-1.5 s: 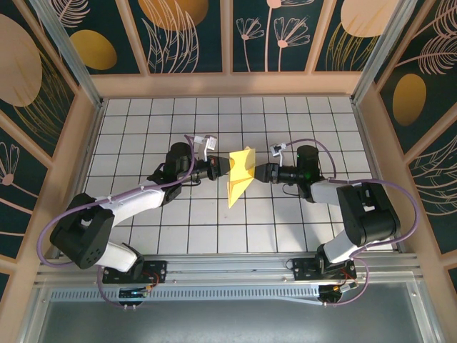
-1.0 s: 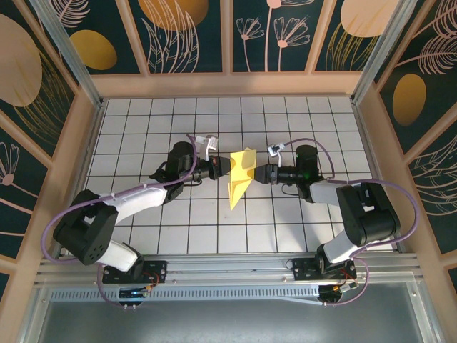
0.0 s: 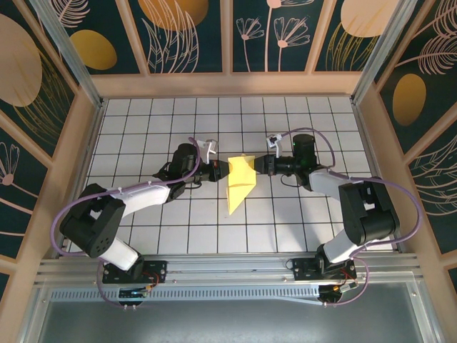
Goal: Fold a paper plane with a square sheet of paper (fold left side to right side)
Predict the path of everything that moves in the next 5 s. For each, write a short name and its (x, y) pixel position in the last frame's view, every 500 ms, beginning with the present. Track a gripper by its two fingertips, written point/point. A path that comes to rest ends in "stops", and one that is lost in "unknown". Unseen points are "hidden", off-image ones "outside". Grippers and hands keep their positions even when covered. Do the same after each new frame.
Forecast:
yellow folded paper: (240, 180) (241, 182) (242, 184) (243, 185) (244, 185) (251, 183) (256, 182) (258, 181) stops
robot's left gripper: (231, 167)/(231, 167) (209, 165)/(219, 165) (235, 180)/(247, 187) (237, 191)/(248, 201) (237, 192)/(244, 199) (240, 196)/(241, 198) (247, 196)/(248, 196) (251, 197)/(251, 197) (256, 193)/(256, 193) stops
robot's right gripper: (249, 164)/(251, 163) (253, 171)/(253, 171) (256, 172)/(256, 172) (256, 173)/(256, 173) (257, 174)/(257, 174) (265, 172)/(265, 173) (286, 165)/(290, 169) (283, 172)/(288, 175) (278, 175)/(283, 178) (269, 173)/(273, 175) (267, 173)/(271, 176)

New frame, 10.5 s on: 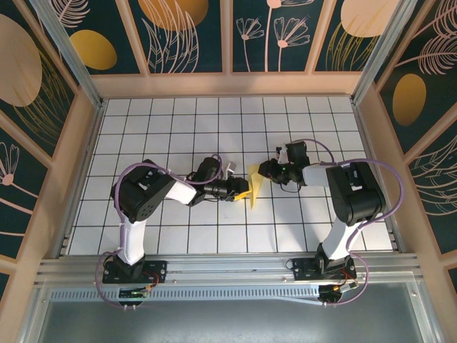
robot's left gripper: (247, 193)/(252, 190) (253, 183)/(257, 181) (251, 184)/(253, 184) (251, 185)/(252, 184) (251, 185)/(251, 185) (251, 185)/(251, 185) (251, 185)/(251, 185) (251, 185)/(251, 185) (251, 185)/(251, 185) (251, 185)/(251, 185) (243, 183)/(247, 181)

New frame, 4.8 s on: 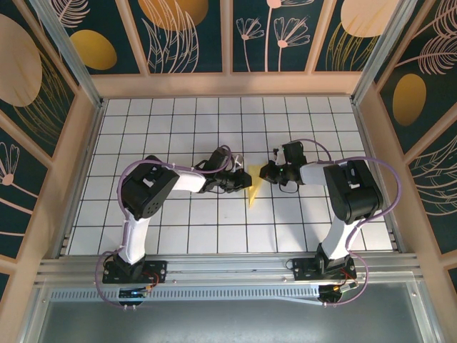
robot's left gripper: (250, 185)/(252, 184) (242, 175)/(244, 174) (257, 187)/(257, 187) (255, 191)/(256, 191) stops

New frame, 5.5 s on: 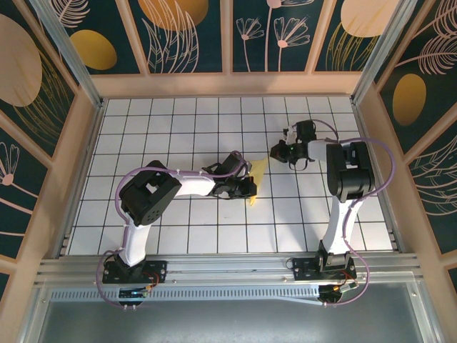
robot's left gripper: (255, 194)/(255, 194) (255, 194)/(255, 194) (255, 194)/(255, 194) (255, 194)/(255, 194) (254, 193)/(255, 193) (257, 193)/(257, 193) (256, 197)/(257, 197) (256, 202)/(256, 202) (256, 202)/(256, 202) stops
robot's right gripper: (270, 156)/(270, 156) (273, 156)/(273, 156) (259, 179)/(259, 179) (256, 183)/(256, 184) stops

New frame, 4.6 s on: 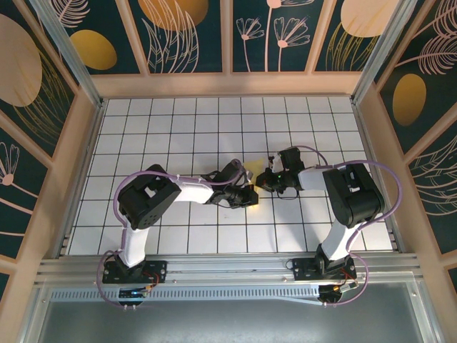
robot's left gripper: (258, 203)/(258, 203) (260, 204)/(260, 204) (261, 205)/(261, 205) (265, 214)/(265, 214) (255, 193)/(255, 193) (251, 200)/(251, 199) (251, 202)/(251, 202) (251, 202)/(252, 202) (252, 201)/(252, 201) (255, 192)/(255, 192) (254, 196)/(254, 196)
robot's right gripper: (255, 185)/(256, 185) (255, 185)/(255, 185) (255, 185)/(255, 185) (254, 185)/(255, 185) (254, 185)/(254, 185) (252, 188)/(252, 189) (250, 189)/(250, 189) (252, 171)/(252, 171) (251, 175)/(251, 175) stops

